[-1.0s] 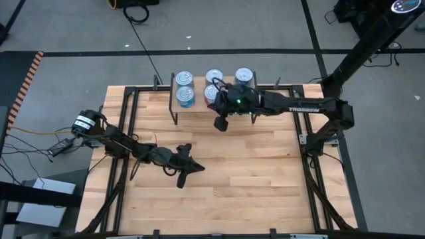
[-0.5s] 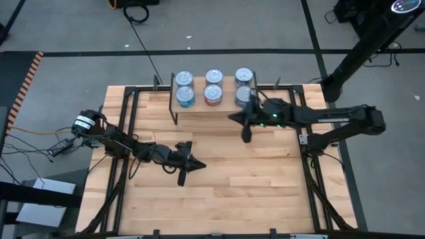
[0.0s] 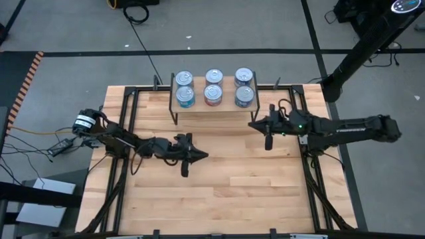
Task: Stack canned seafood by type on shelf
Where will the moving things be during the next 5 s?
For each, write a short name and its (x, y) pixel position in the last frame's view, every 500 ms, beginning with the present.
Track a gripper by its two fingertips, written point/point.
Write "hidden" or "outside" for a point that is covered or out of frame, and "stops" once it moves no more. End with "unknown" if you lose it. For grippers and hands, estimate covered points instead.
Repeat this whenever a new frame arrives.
robot's left gripper: (208, 155)/(208, 156) (209, 149)/(209, 149) (209, 147)/(209, 147) (209, 146)/(209, 147) (209, 146)/(209, 146) (208, 143)/(208, 143) (196, 130)/(196, 130) (179, 124)/(179, 124) (168, 125)/(168, 125) (165, 123)/(165, 123) (164, 122)/(164, 122)
robot's right gripper: (248, 124)/(248, 124) (255, 130)/(255, 130) (261, 133)/(261, 133) (265, 131)/(265, 131) (266, 128)/(266, 128) stops

